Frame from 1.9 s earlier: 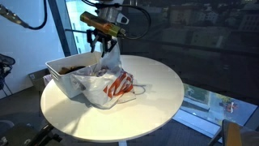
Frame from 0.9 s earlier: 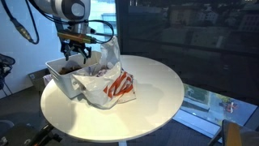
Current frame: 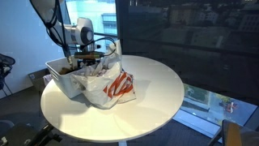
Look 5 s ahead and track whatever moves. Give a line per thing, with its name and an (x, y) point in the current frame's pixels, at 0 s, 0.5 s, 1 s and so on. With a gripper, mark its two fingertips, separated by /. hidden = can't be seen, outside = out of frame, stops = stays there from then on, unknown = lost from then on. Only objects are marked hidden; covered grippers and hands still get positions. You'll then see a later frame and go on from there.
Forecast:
black bowl: (78, 72) (78, 72) (77, 72) (75, 72) (72, 67) (69, 62) (69, 55) (70, 47) (71, 40) (85, 47) (100, 60)
gripper: (97, 74)/(84, 74) (96, 78)/(89, 78) (90, 76)/(89, 76) (89, 75)/(87, 74) (88, 69)/(86, 69) (85, 63)/(84, 63) (79, 55)/(77, 54) (79, 46)/(77, 46) (84, 42)/(83, 41) (98, 52)/(96, 51) (111, 66)/(110, 65)

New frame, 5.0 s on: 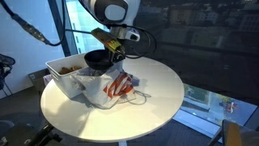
black bowl: (100, 60) (110, 68) (110, 74) stops
gripper: (111, 66)/(110, 65) (124, 76)/(122, 75) (123, 81)/(122, 80) (124, 81)/(117, 79) (107, 63)/(93, 61) (90, 64)/(74, 63) (83, 65)/(69, 66) (95, 70)/(83, 73) (101, 75)/(89, 77) (99, 80)/(91, 81) (93, 78)/(89, 79)

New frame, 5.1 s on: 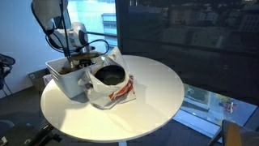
black bowl: (110, 75) (110, 75) (110, 75) (110, 75) (110, 76) (112, 77) stops
metal utensil: hidden (84, 68) (88, 50) (103, 56) (108, 77) (113, 82) hidden (116, 82) stops
gripper: (91, 76)/(87, 77) (84, 63)/(80, 64) (86, 43)/(81, 44) (100, 50)/(95, 51) (109, 77)/(104, 76) (117, 84)/(112, 83) (118, 84)/(111, 83) (107, 63)/(92, 62) (87, 60)/(73, 61) (88, 66)/(76, 66) (98, 68)/(88, 68)

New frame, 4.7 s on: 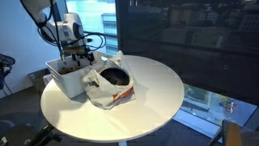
red plush vegetable with green leaves: hidden hidden hidden hidden hidden (91, 60) (87, 43) (98, 42) (104, 59) (104, 79) (108, 81)
gripper: (91, 66)/(80, 66) (101, 69)/(90, 69) (103, 69)/(93, 70) (103, 70)/(97, 71) (99, 68)/(97, 68) (87, 57)/(85, 58) (83, 40)/(81, 40) (96, 35)/(94, 34) (105, 56)/(103, 55) (103, 74)/(101, 73) (108, 76)/(106, 75)

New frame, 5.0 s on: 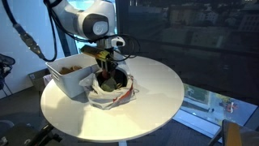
red plush vegetable with green leaves: (108, 81) (114, 80) stops
brown plush animal: (70, 73) (70, 73) (70, 73) (70, 73) (70, 73) (70, 73) (70, 73) (70, 74) (70, 75) (70, 72) (74, 58)
gripper: (108, 76)/(106, 75) (114, 77)/(111, 76) (114, 80)/(106, 78) (103, 61)/(90, 60) (79, 64)/(64, 62) (75, 71)/(62, 69) (75, 71)/(63, 69) (74, 77)/(62, 74) (69, 81)/(61, 79) (68, 78)/(65, 78) (72, 68)/(70, 67)

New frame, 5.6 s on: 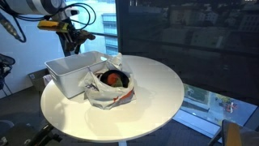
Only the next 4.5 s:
brown plush animal: (79, 40) (90, 28) (106, 34) (112, 52) (110, 69) (111, 68) (115, 73) (116, 79) stops
gripper: (75, 46)/(72, 46) (85, 34)/(82, 33) (97, 42)/(95, 41) (101, 58)/(99, 57) (100, 73)/(98, 71) (100, 69)/(98, 68) (109, 77)/(107, 75) (108, 87)/(106, 86) (110, 83)/(104, 79) (111, 74)/(97, 68)

